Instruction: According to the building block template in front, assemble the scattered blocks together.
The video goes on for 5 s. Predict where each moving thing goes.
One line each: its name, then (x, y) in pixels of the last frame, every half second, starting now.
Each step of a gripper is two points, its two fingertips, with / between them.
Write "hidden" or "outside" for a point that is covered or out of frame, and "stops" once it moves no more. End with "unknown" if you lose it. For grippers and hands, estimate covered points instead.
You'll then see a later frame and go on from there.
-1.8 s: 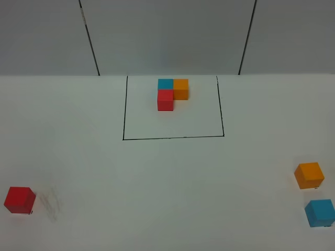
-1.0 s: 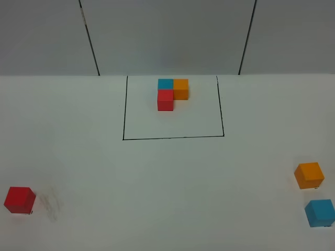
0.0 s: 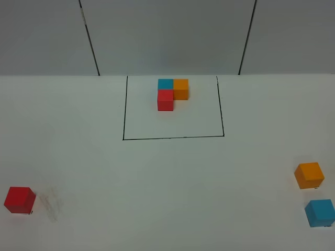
left gripper: outside outside outside outside outside (0, 195)/(0, 198) (16, 193)/(0, 197) (31, 199)/(0, 202) (33, 196)/(0, 199) (38, 203)/(1, 206) (31, 205)/(4, 206)

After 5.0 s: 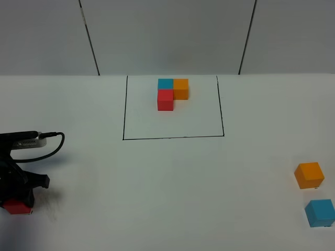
red cube: (19, 201) (15, 205) (0, 141) (76, 112) (107, 134) (139, 155) (162, 174) (159, 180) (157, 186) (155, 188) (154, 185)
left gripper: (31, 205)/(4, 206) (28, 210)/(1, 210) (11, 147)/(0, 144) (75, 125)/(75, 103) (108, 146)/(106, 125) (140, 167)/(137, 147) (165, 184)/(160, 165) (162, 190)/(158, 171) (160, 197)/(155, 177) (157, 199)/(153, 179) (156, 197)/(152, 177)

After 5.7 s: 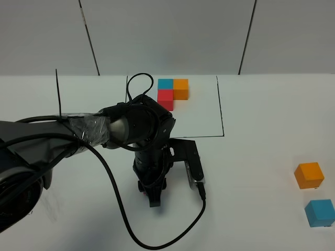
left gripper: (154, 195)/(150, 174) (154, 199)/(150, 168) (144, 186)/(140, 153) (131, 168)/(127, 136) outside outside outside outside outside outside outside

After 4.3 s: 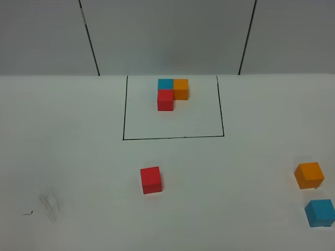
right gripper: outside outside outside outside outside (333, 215)/(334, 214) (327, 207)/(334, 206) (314, 185)/(334, 183) (316, 183)/(334, 181) (323, 198)/(334, 197) (314, 196)/(334, 194)

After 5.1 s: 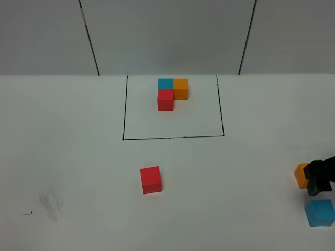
blue cube: (320, 213) (320, 213) (320, 213) (320, 213) (320, 213) (320, 213) (321, 216) (330, 202) (332, 195) (300, 168) (261, 157)
right gripper: (310, 194)/(334, 192) (308, 206)/(334, 204) (304, 213)/(334, 211) (301, 216)/(334, 214) (306, 217)/(333, 215) (307, 217)/(333, 215) (308, 219)/(334, 218) (318, 205)/(334, 204) (324, 197)/(333, 195) (285, 171)/(313, 167) (245, 162)/(276, 157)

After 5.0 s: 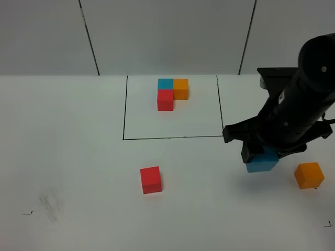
blue cube: (261, 157) (218, 140) (185, 130) (172, 128) (162, 136) (152, 145) (151, 148) (155, 152) (156, 153) (152, 155) (152, 155)
right gripper: (245, 162)/(276, 157) (204, 145)/(233, 139) (172, 135)/(198, 129) (160, 132)/(184, 126) (150, 140)/(173, 134) (140, 150)/(163, 143) (140, 152)/(162, 145) (144, 157)/(166, 150) (144, 158)/(167, 151) (140, 161)/(163, 153) (140, 161)/(163, 153)

